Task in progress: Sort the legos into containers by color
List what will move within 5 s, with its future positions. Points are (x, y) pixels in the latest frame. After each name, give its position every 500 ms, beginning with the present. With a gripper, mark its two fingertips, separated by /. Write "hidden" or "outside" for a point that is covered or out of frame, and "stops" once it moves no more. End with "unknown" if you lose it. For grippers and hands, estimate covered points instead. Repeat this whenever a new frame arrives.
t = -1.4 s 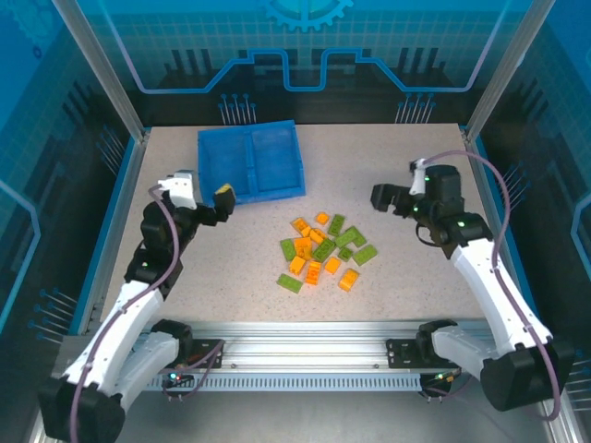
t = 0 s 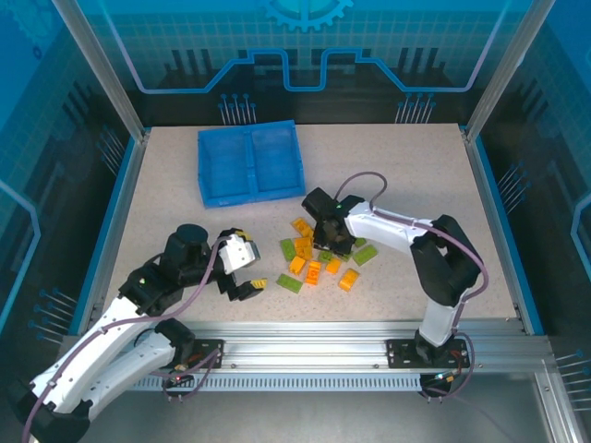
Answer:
long green lego brick: (326, 249) hidden hidden (271, 181) (272, 180) (272, 180) (272, 180) (272, 180) hidden (272, 180) (272, 180)
orange lego brick: (313, 272) (313, 272) (313, 272) (313, 272) (313, 272) (313, 272) hidden hidden hidden (228, 172) (227, 175)
robot's left gripper: (252, 243)/(265, 279) (217, 215)/(247, 241) (212, 214)/(243, 237) (216, 215)/(246, 239) (231, 222)/(262, 226) (283, 268)/(310, 271) (303, 274)/(321, 277) (305, 260)/(315, 261) (224, 167)/(234, 164) (220, 174)/(229, 170) (217, 171)/(233, 164)
robot's right gripper: (323, 246)/(333, 249) (281, 184)/(292, 180) (261, 168)/(271, 163) (262, 174)/(277, 168) (296, 169)/(320, 160) (354, 267)/(386, 263) (360, 274)/(392, 274) (361, 273)/(393, 273) (359, 267)/(391, 268) (360, 264)/(391, 266) (360, 260)/(392, 264)

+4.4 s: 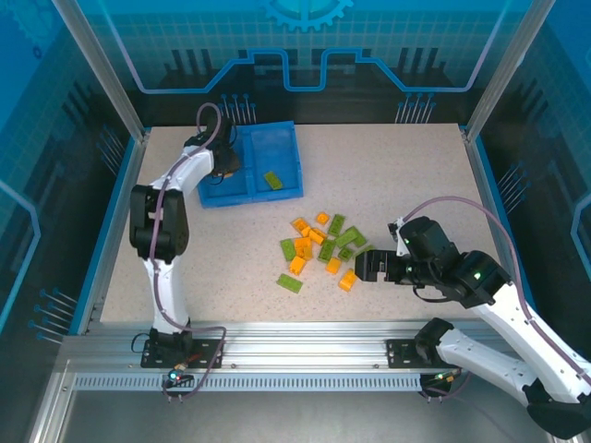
long green lego brick: (365, 255) (365, 255) (365, 255) (365, 255) (367, 254) hidden (274, 160) hidden hidden hidden (288, 169)
robot's left gripper: (220, 170)/(228, 167) (219, 175)/(235, 170) (224, 158)/(243, 158) (253, 241)/(269, 275) (257, 244)/(269, 281) (249, 237)/(265, 274) (225, 223)/(251, 254) (218, 222)/(247, 249) (217, 221)/(247, 245) (235, 227)/(267, 225) (282, 234)/(303, 222)
robot's right gripper: (359, 264)/(391, 266) (361, 262)/(393, 265) (353, 249)/(385, 256) (357, 250)/(377, 261) (364, 253)/(376, 261) (350, 217)/(356, 218) (274, 168)/(280, 165) (271, 171)/(279, 169) (269, 163)/(282, 159) (333, 197)/(361, 187) (359, 243)/(393, 235)

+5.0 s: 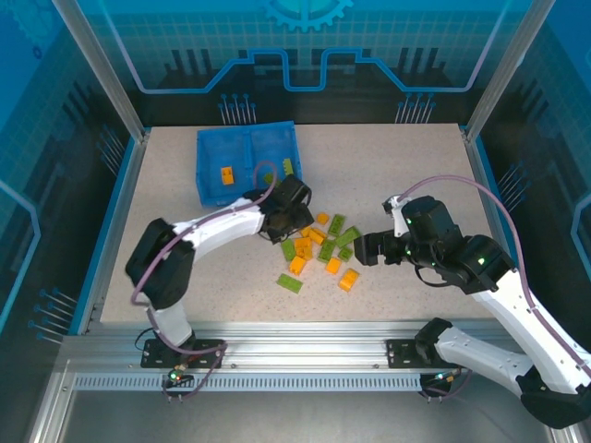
orange lego brick: (301, 226) (300, 224) (297, 214) (266, 195) (218, 168) (211, 179) stops
robot's left gripper: (283, 233)/(304, 222) (292, 235)/(309, 225) (293, 232)/(302, 227) (243, 160)/(253, 155) (209, 164)/(219, 161) (206, 169)/(220, 165) (212, 145)/(227, 138) (256, 229)/(273, 256) (261, 245)/(272, 281) (261, 244)/(271, 282) (241, 228)/(261, 263)
robot's right gripper: (359, 243)/(393, 235) (361, 247)/(394, 240) (354, 249)/(385, 241) (351, 242)/(381, 236) (356, 243)/(387, 238) (357, 243)/(388, 239) (354, 234)/(387, 233) (335, 215)/(356, 218) (329, 221)/(344, 222) (333, 226)/(343, 227) (293, 177)/(303, 175)

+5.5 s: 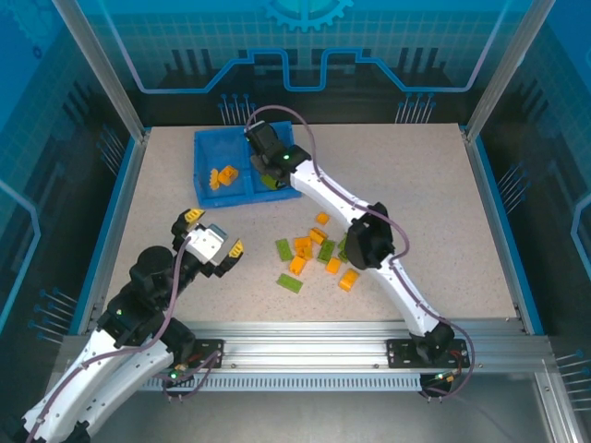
orange lego brick: (297, 265) (297, 265) (297, 265) (297, 265) (297, 265) (297, 264) hidden (225, 187) stops
robot's left gripper: (205, 213)/(237, 239) (208, 213)/(240, 240) (222, 206)/(256, 219) (266, 251)/(295, 248) (288, 262)/(305, 266) (294, 261)/(304, 264) (232, 170)/(243, 168) (217, 188)/(227, 185) (219, 175)/(234, 170) (231, 209)/(250, 223) (231, 257)/(250, 288)
robot's right gripper: (263, 157)/(272, 152) (263, 165)/(275, 156) (294, 165)/(316, 154) (343, 255)/(370, 246) (343, 261)/(370, 256) (345, 259)/(372, 256) (340, 239)/(368, 237) (342, 234)/(371, 233) (343, 235)/(371, 235) (304, 255)/(326, 249) (276, 253)/(292, 248)

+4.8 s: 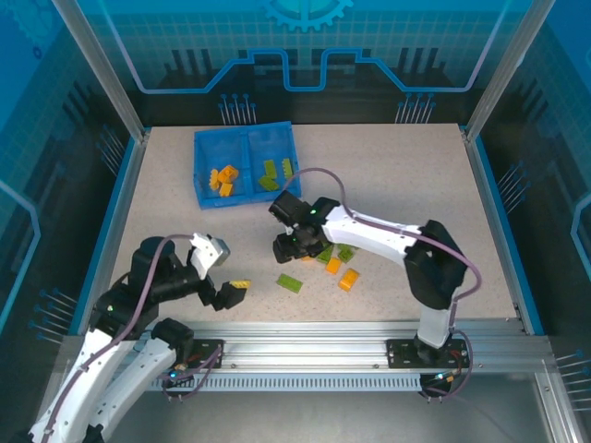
long green lego brick: hidden (284, 250) hidden hidden hidden (272, 180) stops
robot's left gripper: (230, 252)/(249, 282) (233, 255)/(250, 288) (235, 258)/(250, 293) (230, 254)/(248, 288) (227, 252)/(246, 286) (224, 250)/(245, 282) (223, 232)/(251, 246) (283, 230)/(308, 232) (306, 226)/(320, 227) (307, 226)/(318, 227) (304, 229)/(315, 229)
robot's right gripper: (283, 256)/(300, 251) (275, 252)/(292, 246) (280, 252)/(288, 249) (266, 188)/(274, 184) (265, 169)/(273, 165) (265, 166)/(277, 159) (305, 192)/(332, 178) (345, 232)/(376, 228) (351, 235)/(382, 231) (352, 236)/(383, 234) (348, 240)/(378, 238)

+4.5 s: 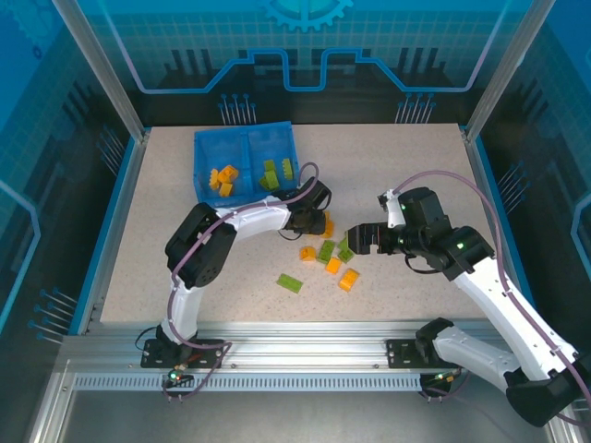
long green lego brick: (356, 238) hidden hidden hidden (356, 238) (356, 238) (356, 238) (345, 229) (318, 206) (291, 183) (274, 170)
long green lego brick: (348, 242) (348, 242) (348, 242) (348, 242) (348, 242) (348, 242) (348, 242) (350, 241) (356, 239) (362, 237) (366, 235)
robot's left gripper: (307, 226)/(318, 227) (304, 229)/(315, 229) (301, 214)/(308, 214) (224, 150)/(231, 147) (218, 158)/(227, 153) (215, 154)/(225, 149) (260, 219)/(273, 236) (261, 255)/(268, 293) (261, 255)/(268, 293) (255, 247)/(265, 286) (234, 232)/(254, 264)
robot's right gripper: (352, 236)/(383, 234) (348, 240)/(378, 238) (347, 241)/(376, 240) (348, 241)/(377, 240) (354, 244)/(383, 244) (352, 239)/(382, 240) (345, 237)/(365, 244) (342, 239)/(357, 248) (346, 243)/(351, 246) (325, 210)/(328, 209) (277, 167)/(280, 165)

